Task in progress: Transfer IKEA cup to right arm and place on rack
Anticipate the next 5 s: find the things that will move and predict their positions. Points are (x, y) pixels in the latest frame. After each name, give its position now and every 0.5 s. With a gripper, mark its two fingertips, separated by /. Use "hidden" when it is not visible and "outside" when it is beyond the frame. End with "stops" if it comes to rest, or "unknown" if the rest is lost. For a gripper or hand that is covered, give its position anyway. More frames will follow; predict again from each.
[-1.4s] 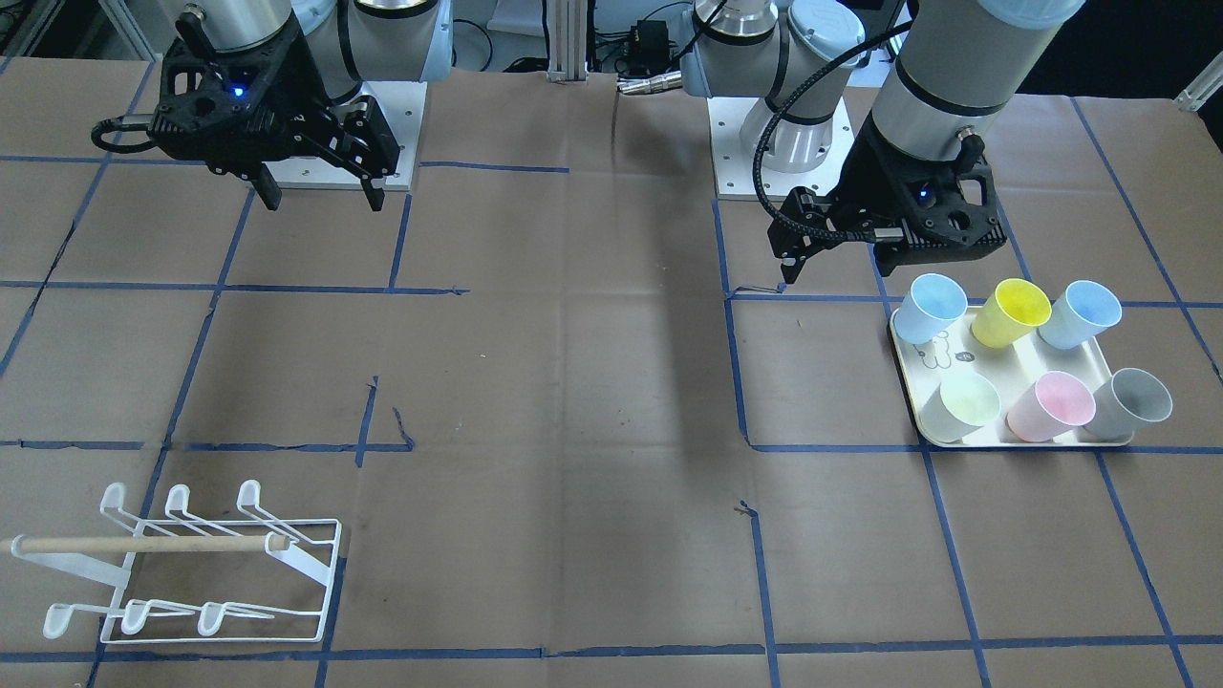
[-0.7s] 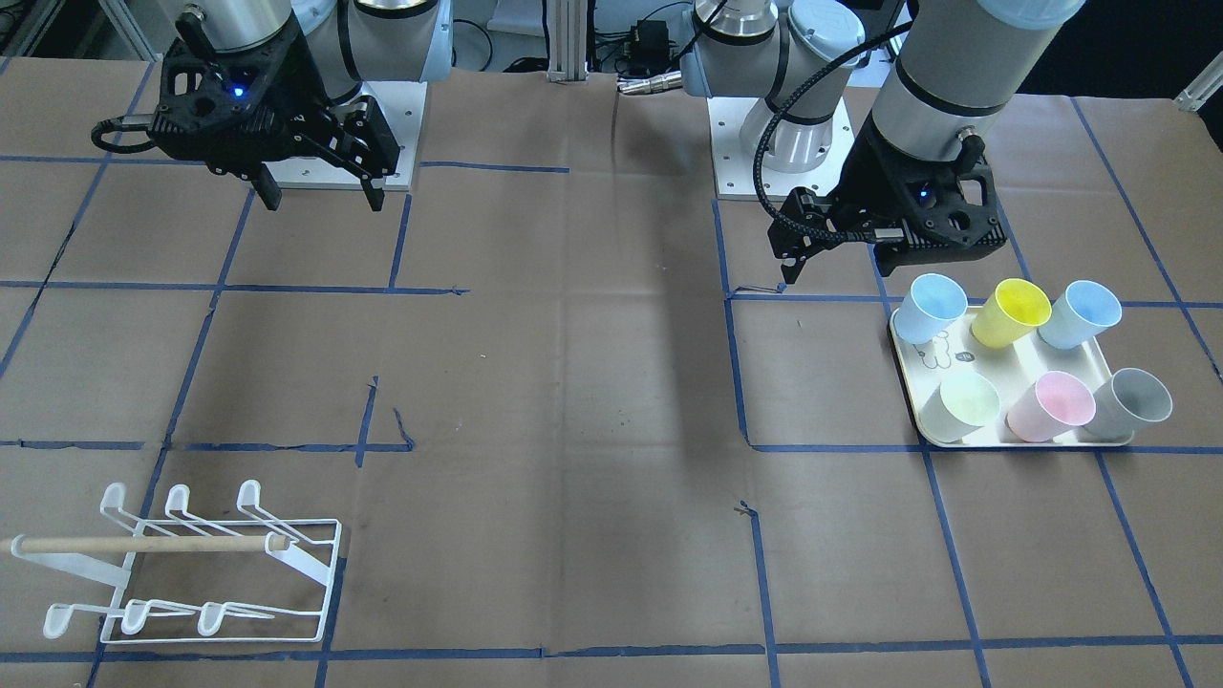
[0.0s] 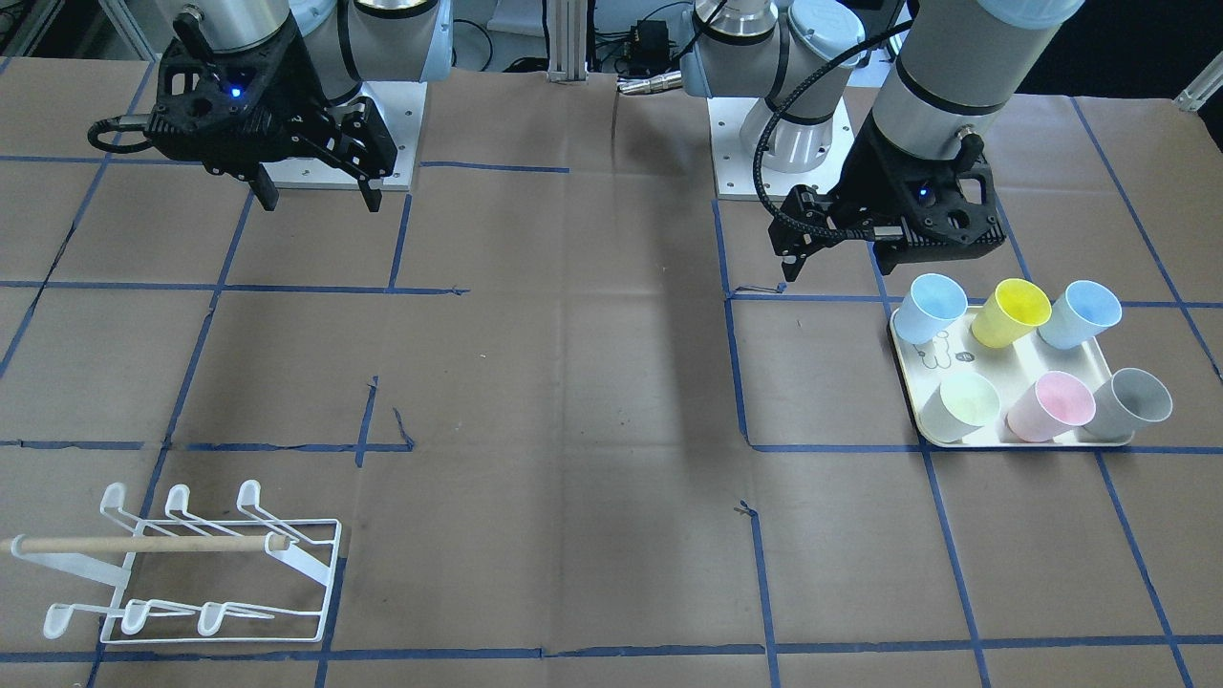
pale white cup: (959, 407) (959, 407) (959, 407) (959, 407) (959, 407) (959, 407) (959, 407) (959, 407) (979, 406) (1011, 405) (958, 395)
robot's left gripper: (878, 268)/(792, 274) (915, 270)/(831, 272) (991, 259)/(914, 259) (1047, 281)/(967, 279) (1036, 325)/(960, 323) (992, 381)/(923, 379) (965, 398)/(900, 396) (966, 394)/(902, 392) (955, 397)/(929, 396) (986, 393)/(985, 393) (1032, 346)/(1030, 345)
robot's right gripper: (372, 204)/(279, 204) (372, 204)/(279, 204) (374, 204)/(280, 203) (376, 211)/(284, 212) (399, 259)/(309, 265) (457, 286)/(375, 307) (489, 277)/(420, 304) (487, 272)/(440, 296) (479, 259)/(449, 287) (469, 247)/(458, 275) (470, 239)/(460, 271)

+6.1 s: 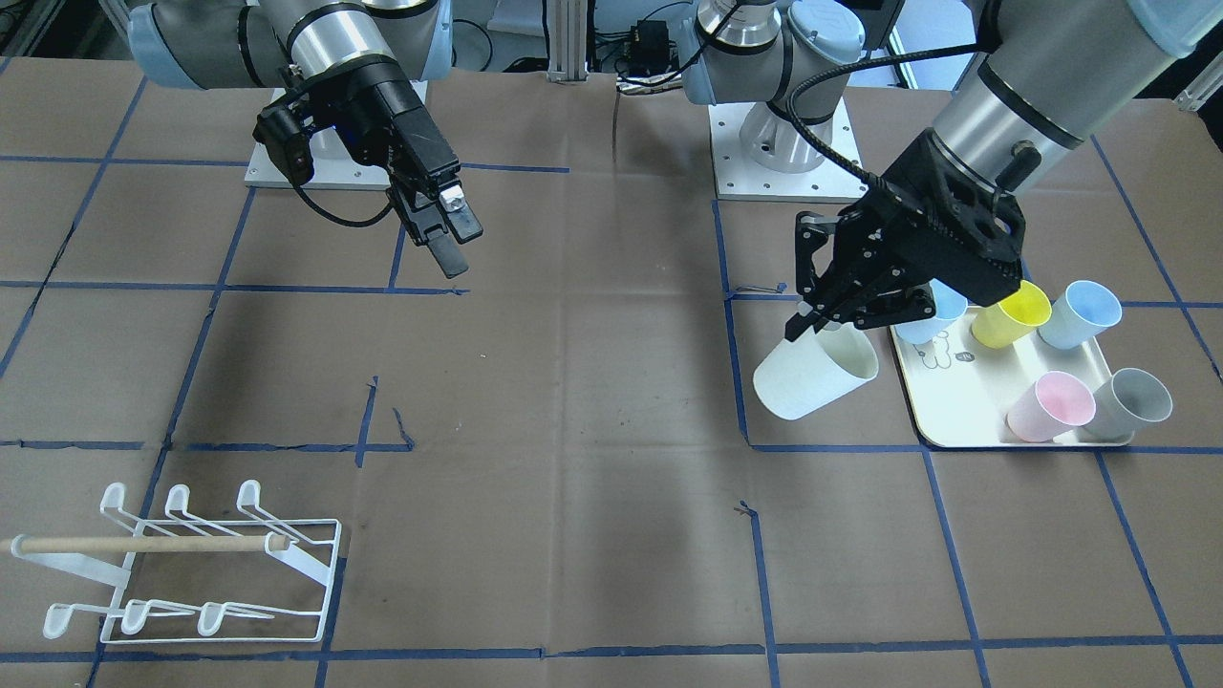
pale white cup: (816, 371) (752, 352) (688, 334) (624, 316) (613, 313) stops
robot's left gripper: (764, 340)/(762, 339) (681, 295)/(679, 293) (647, 272)/(645, 270) (609, 278)/(607, 277) stops
robot's right gripper: (469, 240)/(458, 271) (475, 239)/(463, 270) (477, 241)/(465, 271) (491, 257)/(477, 277) (523, 244)/(516, 257) (542, 276)/(537, 279) (566, 310)/(559, 306) (589, 321)/(578, 314) (598, 327)/(587, 318) (609, 328)/(596, 319) (614, 330)/(603, 323)

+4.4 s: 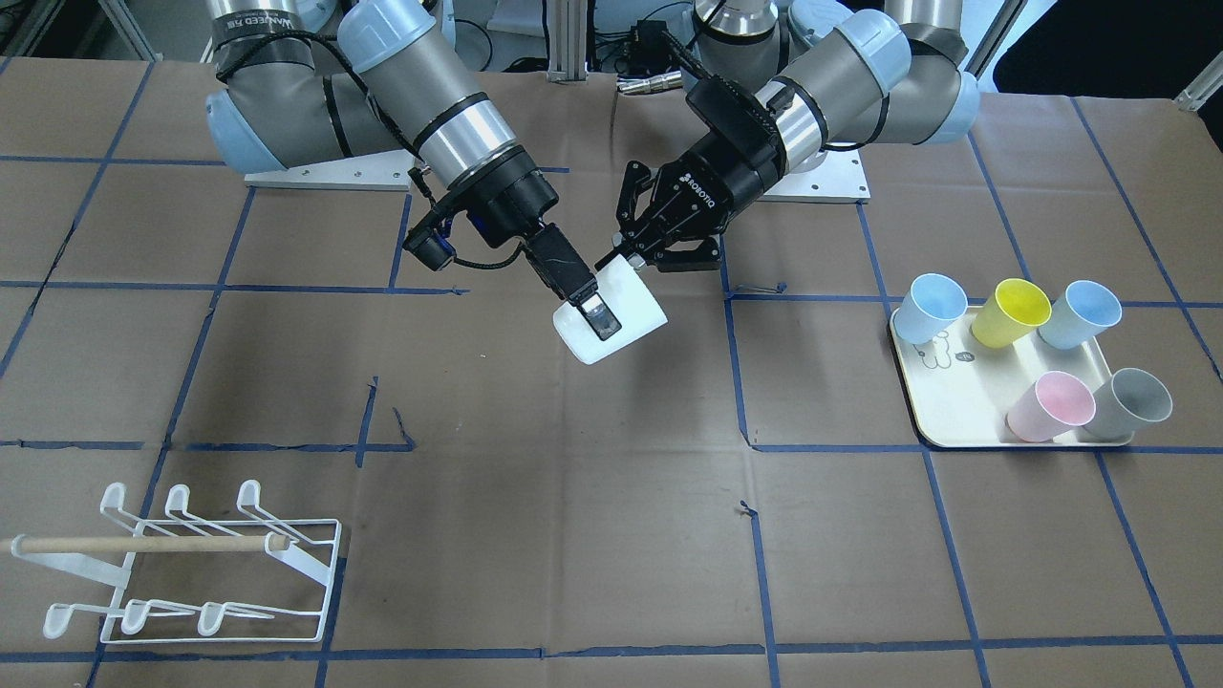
pale white cup: (610, 312) (611, 312) (611, 312) (611, 312) (614, 310) (608, 316) (511, 378) (355, 476) (198, 575) (156, 610) (153, 624)
robot's left gripper: (600, 276)/(599, 275) (601, 277)/(599, 275) (602, 278)/(600, 276) (617, 291)/(589, 258) (665, 302)/(607, 239) (767, 324)/(694, 258) (859, 390)/(775, 343) (888, 358)/(804, 352) (878, 256)/(793, 262) (882, 235)/(797, 241) (912, 219)/(829, 221)
robot's right gripper: (608, 328)/(595, 318) (613, 330)/(602, 322) (615, 329)/(604, 322) (615, 329)/(604, 322) (617, 329)/(606, 323) (603, 344)/(594, 338) (499, 416)/(489, 413) (353, 517)/(322, 513) (218, 599)/(148, 595) (165, 638)/(77, 632) (181, 648)/(100, 642)

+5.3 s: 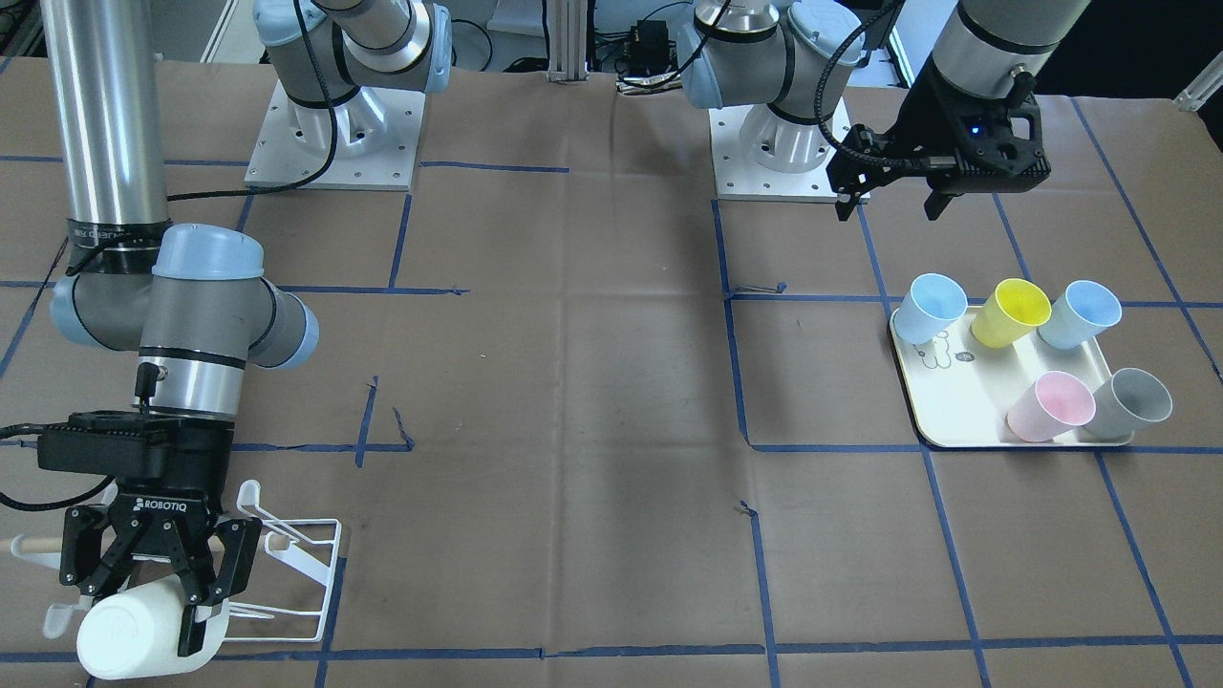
pale white cup: (151, 631) (193, 622) (235, 614) (232, 618) stops
light blue cup: (931, 310) (931, 310) (931, 310) (931, 310) (931, 310) (932, 310) (935, 310) (976, 309) (1013, 308) (967, 335) (919, 361)
robot's left gripper: (946, 207)/(868, 207) (1002, 197)/(930, 193) (997, 234)/(929, 231) (961, 276)/(898, 275) (945, 301)/(885, 299) (938, 298)/(892, 297) (914, 300)/(909, 300) (948, 304)/(946, 304) (1003, 281)/(1000, 281) (967, 304)/(964, 304) (846, 339)/(843, 338)
robot's right gripper: (193, 645)/(114, 639) (214, 631)/(139, 626) (235, 619)/(138, 611) (229, 617)/(128, 610) (216, 578)/(98, 576) (295, 479)/(166, 493) (375, 407)/(274, 445) (430, 344)/(375, 398) (459, 304)/(440, 348) (458, 294)/(445, 337) (460, 300)/(447, 340)

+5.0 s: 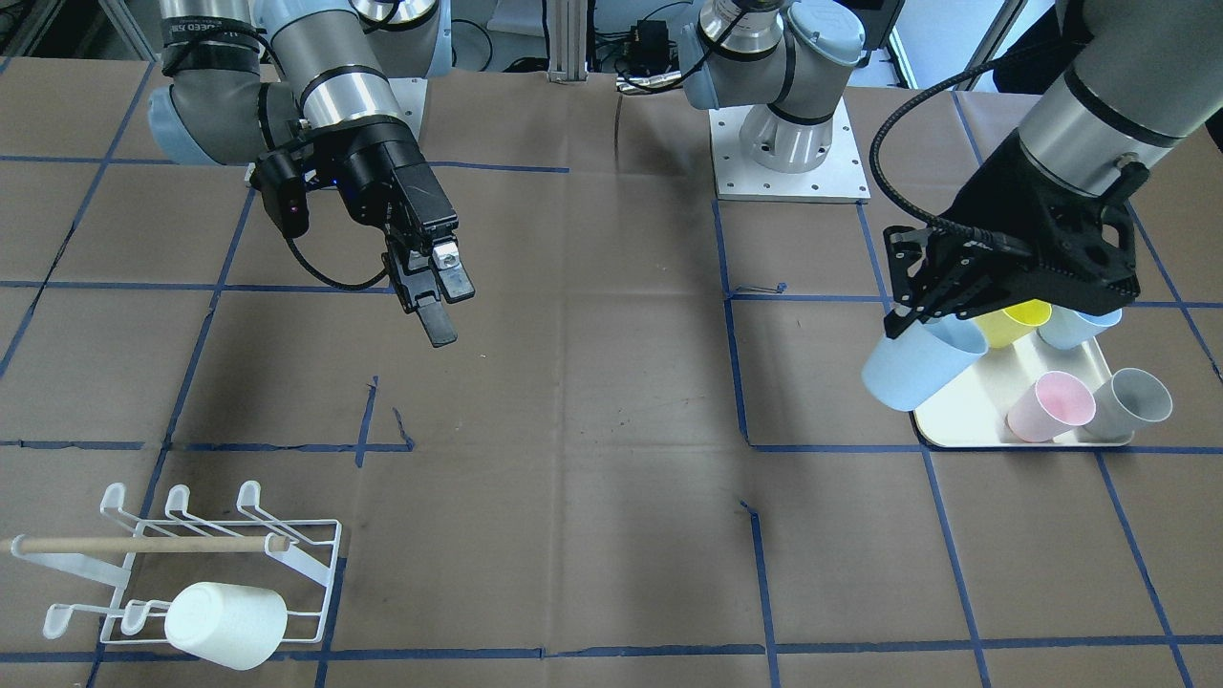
light blue cup: (923, 361) (816, 350) (708, 338) (601, 326) (581, 318) stops
robot's left gripper: (849, 339)/(846, 337) (749, 354)/(746, 352) (656, 344)/(654, 342) (581, 298)/(579, 296) (565, 283)/(563, 281) stops
robot's right gripper: (460, 300)/(447, 340) (460, 299)/(447, 339) (457, 297)/(448, 336) (449, 295)/(452, 331) (464, 325)/(469, 341) (498, 329)/(495, 338) (535, 322)/(526, 331) (554, 331)/(542, 338) (571, 339)/(556, 344) stops

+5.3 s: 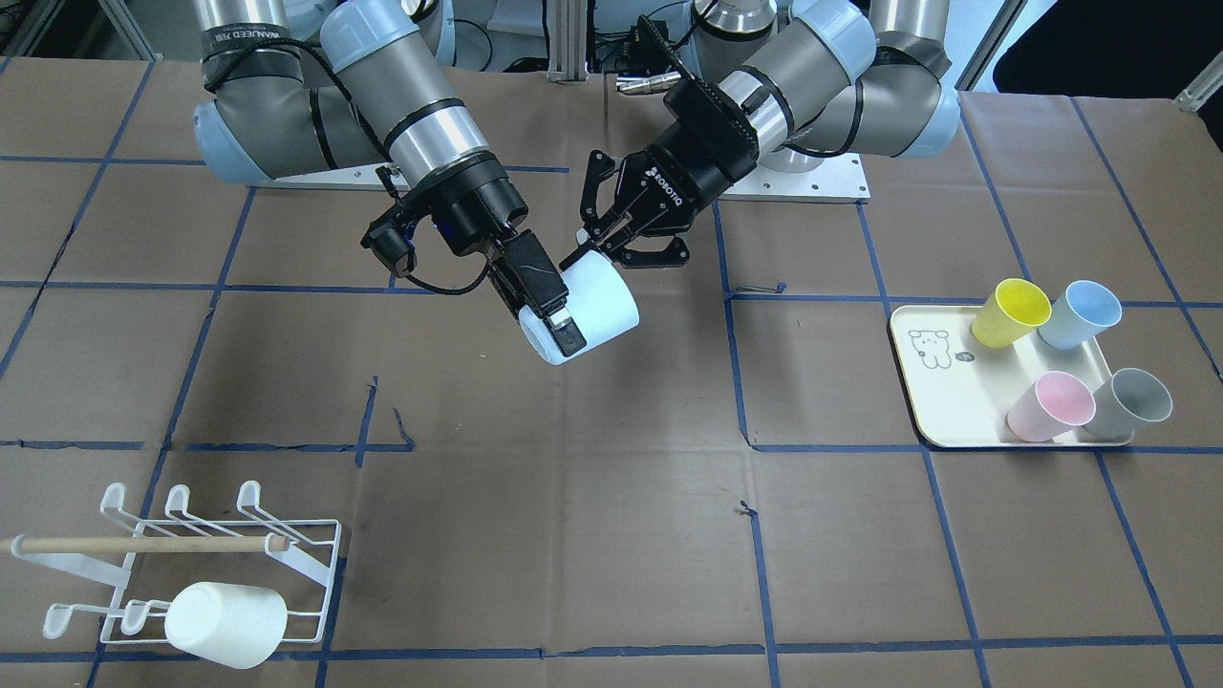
light blue cup: (579, 308) (584, 301) (587, 298) (545, 318) (451, 363) (356, 408) (251, 462) (124, 536) (0, 608) (6, 614) (11, 619)
robot's left gripper: (565, 275)/(563, 273) (572, 284)/(557, 267) (619, 306)/(553, 236) (696, 322)/(622, 256) (774, 356)/(696, 303) (857, 387)/(775, 375) (869, 295)/(787, 299) (878, 245)/(792, 248) stops
robot's right gripper: (576, 346)/(564, 350) (583, 340)/(570, 345) (585, 339)/(573, 343) (581, 345)/(568, 350) (535, 379)/(523, 385) (411, 437)/(389, 446) (203, 498)/(162, 502) (38, 571)/outside outside outside (23, 658)/outside

